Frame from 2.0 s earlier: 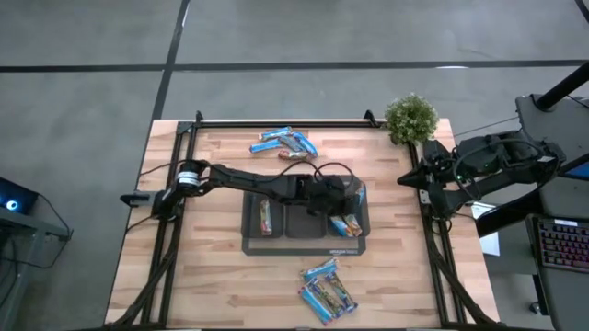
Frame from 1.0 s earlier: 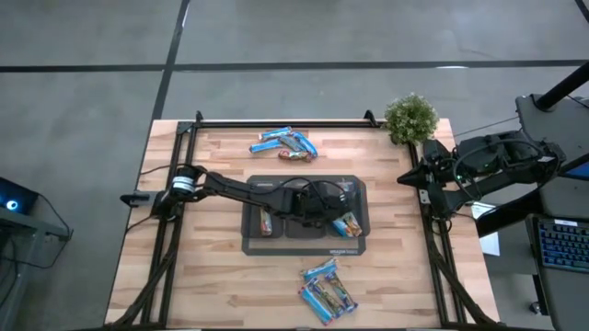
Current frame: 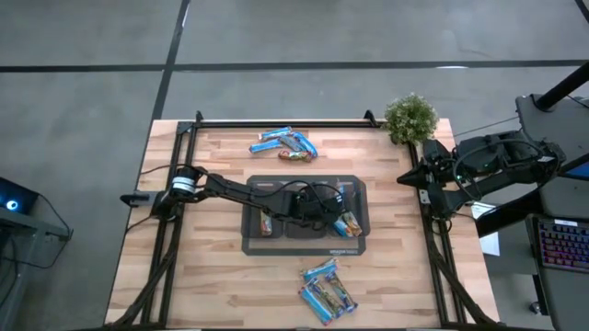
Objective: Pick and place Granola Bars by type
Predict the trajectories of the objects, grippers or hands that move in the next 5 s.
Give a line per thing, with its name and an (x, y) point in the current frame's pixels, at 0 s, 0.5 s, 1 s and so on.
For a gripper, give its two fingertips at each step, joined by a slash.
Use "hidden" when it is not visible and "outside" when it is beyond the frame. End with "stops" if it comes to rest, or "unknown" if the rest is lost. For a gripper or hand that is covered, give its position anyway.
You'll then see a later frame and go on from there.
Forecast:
robot's left gripper: (340, 207)/(343, 206) (339, 207)/(345, 205) (339, 209)/(345, 207) (337, 206)/(346, 203) (339, 207)/(345, 206) (343, 203)/(343, 203) (330, 199)/(330, 199) (311, 181)/(311, 181) (285, 178)/(285, 178) (255, 174)/(255, 174) (248, 173)/(248, 173)
robot's right gripper: (397, 181)/(397, 181) (397, 181)/(397, 181) (397, 181)/(397, 181) (397, 181)/(397, 181) (397, 181)/(397, 181) (397, 181)/(397, 181) (396, 182)/(396, 182) (382, 183)/(382, 183) (368, 186)/(368, 186) (347, 192)/(347, 192) (334, 199)/(334, 199)

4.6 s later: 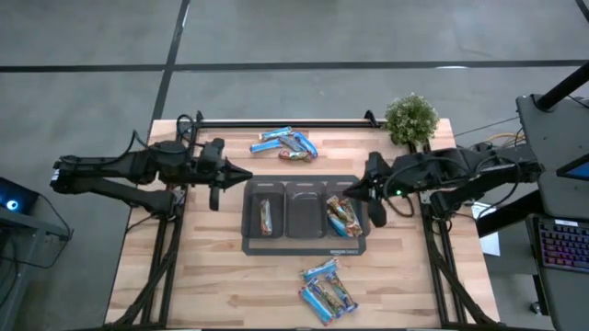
robot's right gripper: (344, 193)/(344, 193) (332, 203)/(332, 203) (334, 230)/(334, 230) (335, 259)/(335, 259) (328, 271)/(328, 271) (332, 286)/(332, 286) (335, 286)/(337, 284) (338, 284)/(346, 276) (338, 284)/(347, 275) (341, 299)/(350, 289) (340, 298)/(350, 287)

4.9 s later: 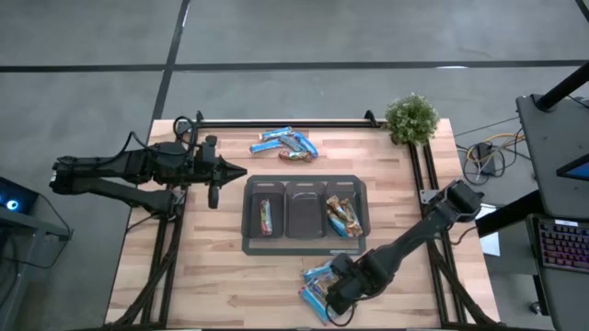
granola bar in dark blue wrapper: hidden hidden hidden (342, 291) (343, 291) (343, 291) (337, 281) (324, 247) (314, 215) (311, 206) (309, 209)
robot's right gripper: (342, 297)/(352, 286) (338, 298)/(348, 287) (337, 295)/(347, 284) (339, 294)/(347, 286) (341, 292)/(344, 289) (341, 292)/(343, 290) (336, 284)/(338, 282) (324, 253)/(326, 251) (309, 217)/(312, 216) (308, 202)/(310, 201) (307, 205)/(309, 205)

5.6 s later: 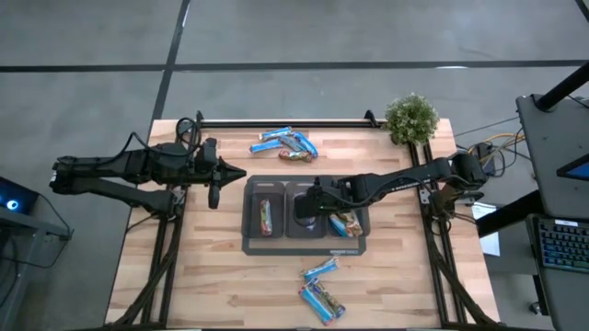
robot's left gripper: (246, 172)/(246, 172) (246, 172)/(246, 172) (246, 172)/(246, 172) (246, 172)/(246, 172) (246, 172)/(246, 172) (246, 172)/(246, 172) (246, 172)/(246, 172) (246, 172)/(246, 173) (246, 173)/(246, 173) (246, 163)/(246, 163) (244, 151)/(244, 151)
robot's right gripper: (307, 209)/(309, 209) (306, 208)/(308, 208) (304, 208)/(311, 208) (304, 208)/(310, 208) (301, 213)/(301, 213) (284, 234)/(284, 234) (282, 256)/(282, 256) (292, 264)/(292, 264) (307, 256)/(307, 256) (321, 244)/(321, 244) (340, 211)/(340, 211)

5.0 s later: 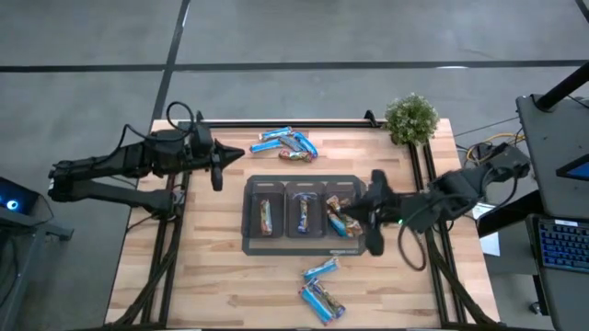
robot's left gripper: (244, 151)/(244, 151) (250, 145)/(250, 145) (251, 135)/(251, 136) (245, 122)/(250, 132) (258, 116)/(263, 126) (261, 119)/(266, 129) (260, 132)/(262, 141) (257, 135)/(259, 144) (257, 141)/(259, 149) (256, 144)/(258, 152) (255, 146)/(257, 154)
robot's right gripper: (340, 211)/(340, 211) (372, 170)/(372, 170) (377, 154)/(377, 154) (363, 150)/(363, 150) (361, 146)/(361, 146) (361, 148)/(361, 148) (360, 152)/(360, 152) stops

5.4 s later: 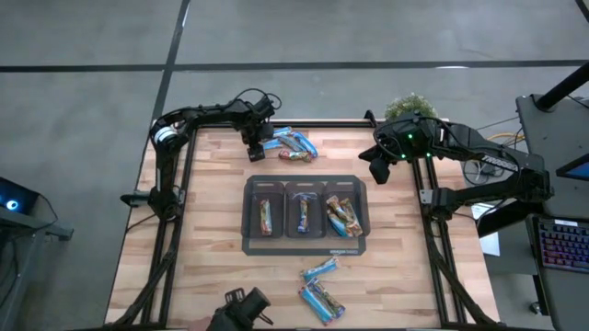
granola bar in bright blue wrapper: (266, 145) (265, 145) (264, 141) (264, 137) (266, 151) (271, 160) (270, 161) (270, 177) hidden hidden (267, 202)
robot's left gripper: (255, 145)/(257, 152) (255, 148)/(255, 150) (251, 147)/(252, 149) (252, 138)/(252, 140) (253, 159)/(253, 162) (259, 163)/(259, 165) (255, 170)/(257, 172) (262, 197)/(265, 198) (260, 208)/(263, 208) (268, 217)/(271, 217) (265, 217)/(268, 217)

